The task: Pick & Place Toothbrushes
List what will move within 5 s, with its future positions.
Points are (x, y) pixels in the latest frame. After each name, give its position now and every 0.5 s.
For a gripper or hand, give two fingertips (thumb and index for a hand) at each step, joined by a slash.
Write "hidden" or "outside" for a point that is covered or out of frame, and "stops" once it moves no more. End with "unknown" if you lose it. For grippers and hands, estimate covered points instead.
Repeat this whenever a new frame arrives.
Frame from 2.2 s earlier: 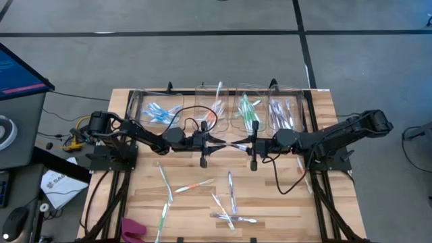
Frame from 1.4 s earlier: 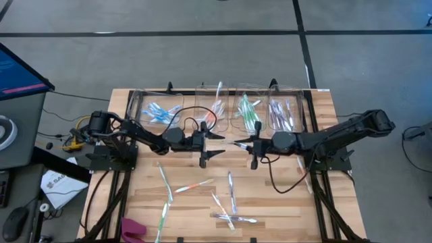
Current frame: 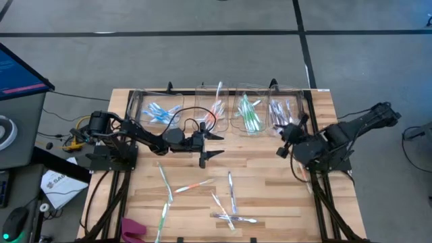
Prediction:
purple and white toothbrush: (285, 128) (306, 112) (312, 105) (301, 99) (292, 105) (285, 111) (283, 114) stops
robot's left gripper: (224, 140)/(225, 151) (222, 142)/(222, 153) (221, 143)/(221, 154) (219, 145)/(219, 156) (219, 145)/(219, 156) (219, 145)/(219, 156) (219, 146)/(219, 157) (219, 146)/(219, 157) (205, 142)/(205, 154) (198, 154)/(195, 165) (196, 157)/(193, 169)
robot's right gripper: (273, 127)/(274, 126) (299, 110)/(299, 110) (308, 100)/(308, 100) (299, 95)/(299, 95) (287, 101)/(287, 101) (285, 106)/(287, 105) (290, 102)/(294, 99) (293, 107)/(296, 104) (304, 127)/(306, 124) (277, 152)/(275, 147) (239, 171)/(238, 164)

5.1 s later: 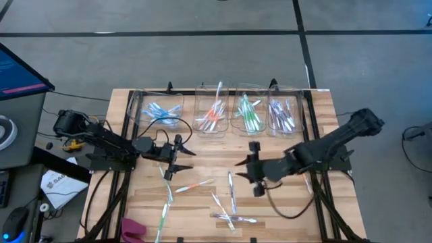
green and white toothbrush: (165, 182) (165, 182) (165, 182) (165, 182) (166, 181) (170, 179) (179, 170) (191, 164) (196, 163) (200, 161) (201, 162)
orange and white toothbrush: (194, 186) (194, 186) (194, 186) (194, 186) (198, 184) (213, 176) stops
passer-by's hand: outside outside outside outside outside outside (352, 33)/(346, 36) (357, 57)/(352, 59) outside outside outside
robot's left gripper: (196, 156)/(194, 168) (194, 168)/(189, 178) (173, 180)/(167, 187) (165, 181)/(160, 187) (167, 178)/(162, 184) (166, 178)/(166, 178) (178, 166)/(178, 166) (193, 165)/(193, 166) (200, 163)/(200, 163) (204, 161)/(204, 162) (205, 159)/(205, 160)
robot's right gripper: (236, 173)/(235, 165) (229, 182)/(230, 176) (221, 187)/(222, 181) (218, 188)/(218, 182) (218, 189)/(218, 183) (218, 190)/(219, 184) (224, 185)/(224, 179) (215, 176)/(216, 168) (205, 167)/(207, 154) (202, 166)/(202, 153) (194, 167)/(193, 162)

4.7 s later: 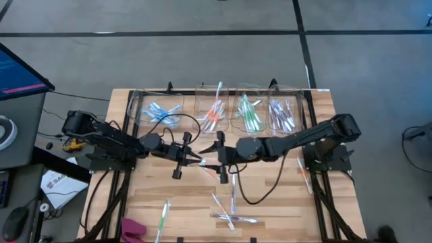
green and white toothbrush: (200, 161) (201, 162) (201, 162) (202, 163) (203, 163) (218, 157) (236, 144) (252, 113) (249, 104) (247, 108) (248, 111)
robot's left gripper: (204, 160)/(204, 161) (205, 160)/(204, 160) (204, 161)/(204, 161) (204, 161)/(204, 162) (204, 161)/(204, 163) (205, 157)/(203, 166) stops
robot's right gripper: (200, 165)/(199, 153) (192, 165)/(192, 164) (192, 167)/(192, 167) (194, 166)/(194, 164) (196, 166)/(196, 165) (201, 162)/(201, 162) (230, 147)/(230, 147) (250, 107)/(250, 107) (249, 98)/(249, 98) (247, 106)/(248, 105) (251, 108)/(255, 106)

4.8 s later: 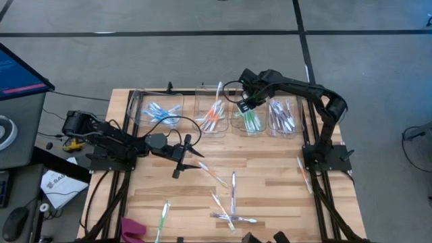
orange and white toothbrush: (213, 174) (213, 174) (213, 174) (213, 174) (213, 174) (213, 174) (217, 172) (223, 169) (231, 168) (244, 170) (220, 171)
purple and white toothbrush: (233, 193) (233, 193) (233, 193) (233, 193) (233, 193) (233, 193) (238, 193) (241, 192) stops
robot's left gripper: (204, 158)/(201, 168) (204, 159)/(201, 169) (203, 158)/(201, 168) (200, 173)/(195, 182) (193, 187)/(187, 196) (190, 194)/(183, 203) (190, 195)/(183, 203) (191, 189)/(185, 197) (198, 174)/(193, 184) (198, 169)/(194, 179) (210, 172)/(207, 182)
robot's right gripper: (250, 108)/(253, 106) (249, 108)/(254, 105) (241, 155)/(244, 149) (227, 191)/(228, 184) (217, 184)/(222, 174) (220, 181)/(225, 174) (222, 176)/(223, 175) (230, 167)/(230, 167) (242, 170)/(242, 170) (247, 170)/(247, 170) (225, 172)/(225, 172)

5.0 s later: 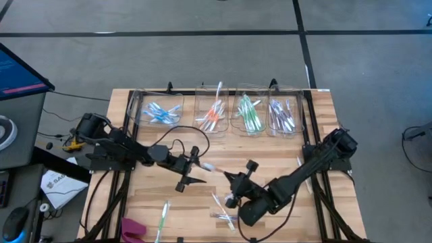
orange and white toothbrush: (220, 171) (214, 173) (212, 172) (212, 172) (211, 164) (206, 135) (206, 102) stops
robot's left gripper: (210, 172)/(207, 182) (214, 165)/(210, 176) (214, 167)/(212, 174) (214, 171)/(213, 172) (214, 170)/(214, 171) (212, 136)/(212, 137) (209, 97)/(209, 98) (211, 94)/(211, 96) (210, 94)/(211, 98) (210, 94)/(211, 98) (207, 92)/(209, 95)
robot's right gripper: (225, 172)/(225, 172) (219, 174)/(219, 174) (218, 174)/(218, 174) (219, 175)/(220, 172) (234, 169)/(236, 166) (243, 171)/(245, 169) stops

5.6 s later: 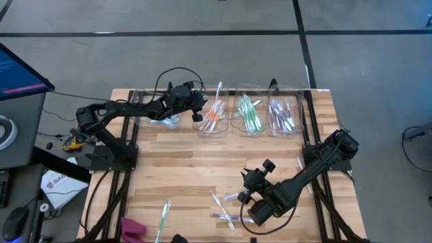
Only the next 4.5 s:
robot's left gripper: (206, 96)/(207, 100) (209, 97)/(210, 105) (215, 103)/(216, 112) (221, 108)/(221, 118) (211, 129)/(209, 140) (210, 142)/(207, 153) (210, 143)/(207, 154) (210, 144)/(206, 155) stops

